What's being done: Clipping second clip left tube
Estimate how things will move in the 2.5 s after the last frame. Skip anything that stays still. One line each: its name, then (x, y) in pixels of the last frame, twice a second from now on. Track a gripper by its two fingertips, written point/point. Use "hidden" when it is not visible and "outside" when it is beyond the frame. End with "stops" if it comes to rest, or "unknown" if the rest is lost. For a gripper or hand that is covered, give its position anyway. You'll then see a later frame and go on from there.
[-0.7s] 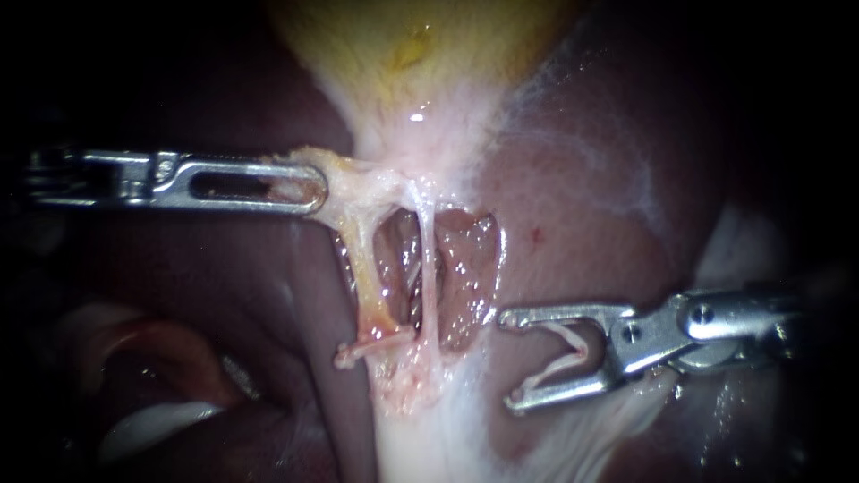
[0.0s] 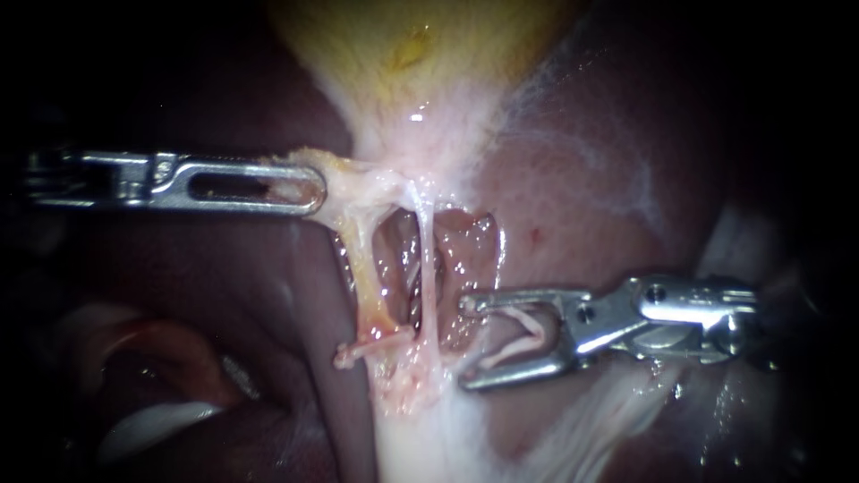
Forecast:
white surgical clip: (511, 335) (466, 319) (430, 317) (396, 320) (371, 330) (367, 328)
right gripper: (463, 305)/(462, 382) (423, 288)/(417, 365) (398, 285)/(381, 360) (366, 292)/(347, 361) (330, 311)/(323, 366) (322, 321)/(318, 350)

